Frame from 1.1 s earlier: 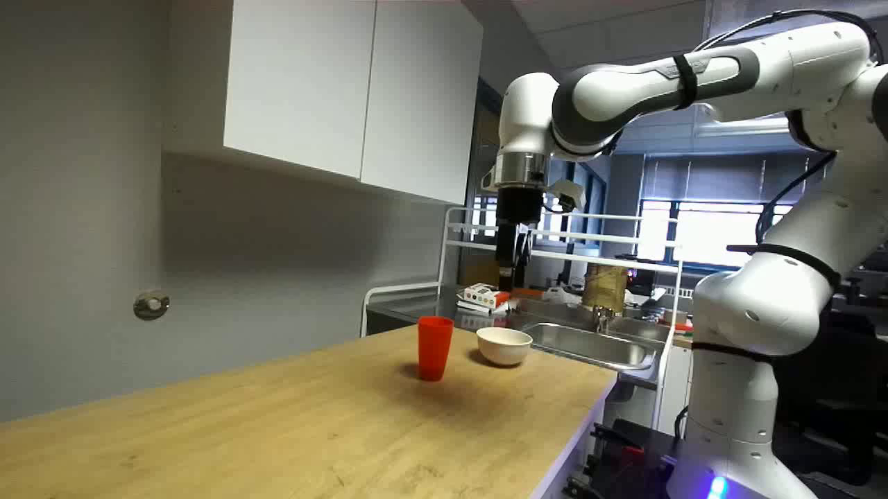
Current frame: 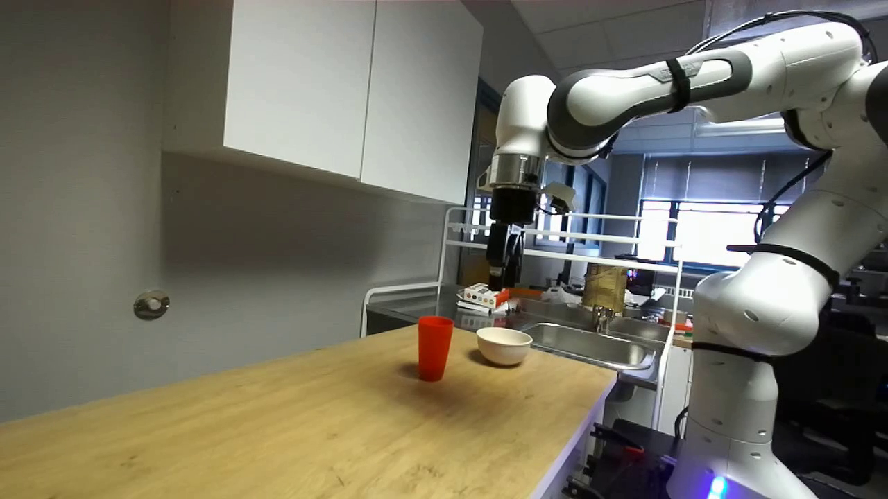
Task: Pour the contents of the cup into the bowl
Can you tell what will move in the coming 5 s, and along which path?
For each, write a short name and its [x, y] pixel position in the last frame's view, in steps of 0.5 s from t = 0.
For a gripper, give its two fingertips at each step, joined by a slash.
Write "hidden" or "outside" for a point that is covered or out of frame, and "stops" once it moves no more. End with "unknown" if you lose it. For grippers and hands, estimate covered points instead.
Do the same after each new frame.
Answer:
red plastic cup: [434, 348] [434, 348] [434, 348] [434, 348] [434, 348] [432, 349] [428, 349] [422, 348] [426, 326] [437, 321] [448, 323]
gripper: [506, 285]/[494, 288] [469, 293]/[452, 297] [441, 298]/[421, 303] [429, 299]/[408, 303] [426, 317]/[405, 321] [425, 332]/[405, 334] [418, 339]/[411, 339] [415, 332]/[414, 332] [422, 310]/[421, 310] [436, 305]/[435, 305] [447, 311]/[446, 310]

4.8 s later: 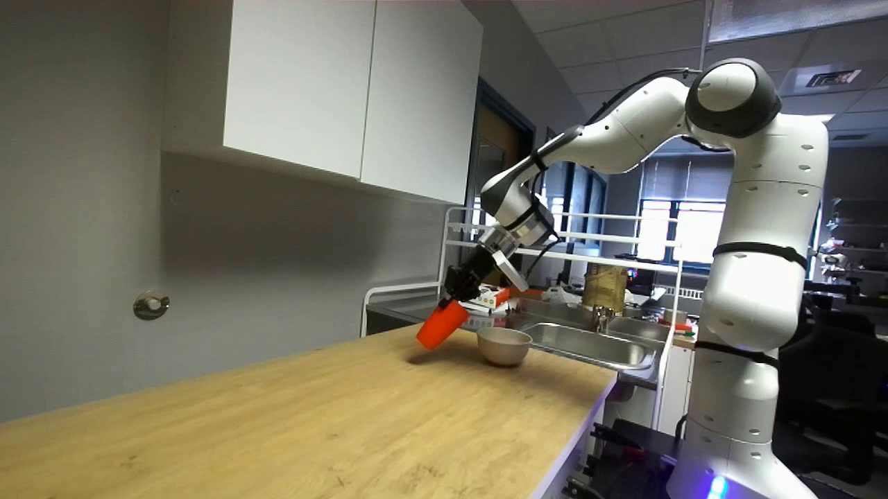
red plastic cup: [443, 323] [455, 324] [460, 317] [455, 305] [452, 299] [456, 294] [458, 283] [457, 272] stops
gripper: [442, 309]/[441, 308] [456, 313]/[456, 312] [466, 305]/[466, 304] [462, 293]/[462, 292] [460, 290]/[460, 288] [466, 287]/[467, 286] [471, 277]/[471, 276] [469, 266]/[470, 265] stops

